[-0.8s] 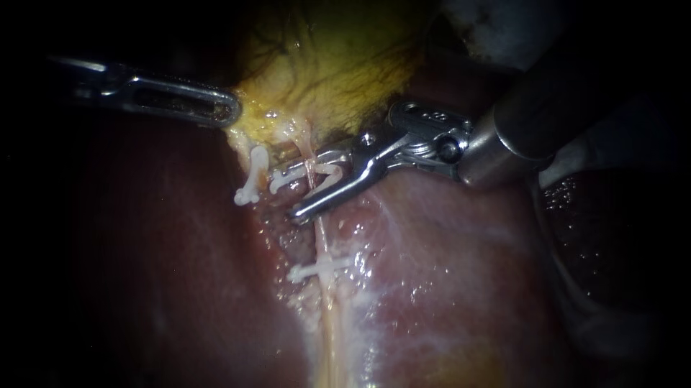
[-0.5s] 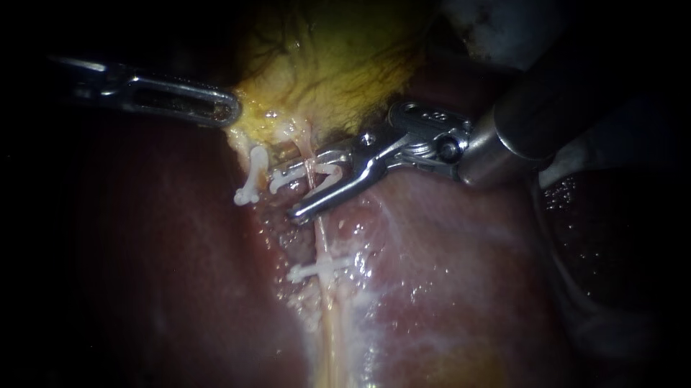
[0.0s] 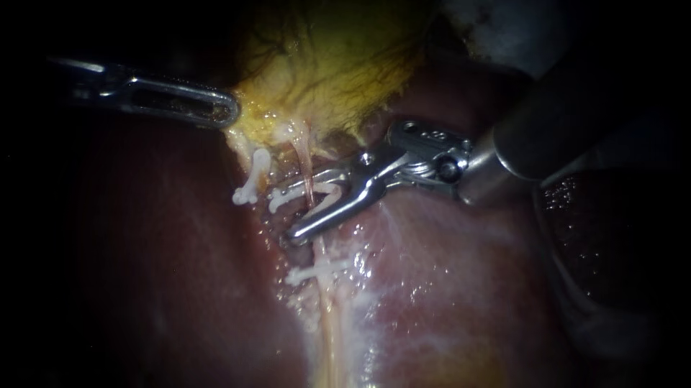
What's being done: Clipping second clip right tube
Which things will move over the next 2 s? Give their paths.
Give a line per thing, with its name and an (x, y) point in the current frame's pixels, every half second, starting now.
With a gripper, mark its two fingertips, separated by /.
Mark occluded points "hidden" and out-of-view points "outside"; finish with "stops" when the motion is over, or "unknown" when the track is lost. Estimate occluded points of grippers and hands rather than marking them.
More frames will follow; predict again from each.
white surgical clip: (304, 204) (305, 231) (305, 258) (304, 267) (302, 265)
right gripper: (271, 196)/(292, 237) (271, 225)/(293, 265) (272, 254)/(294, 293) (271, 265)/(291, 301) (268, 268)/(282, 291)

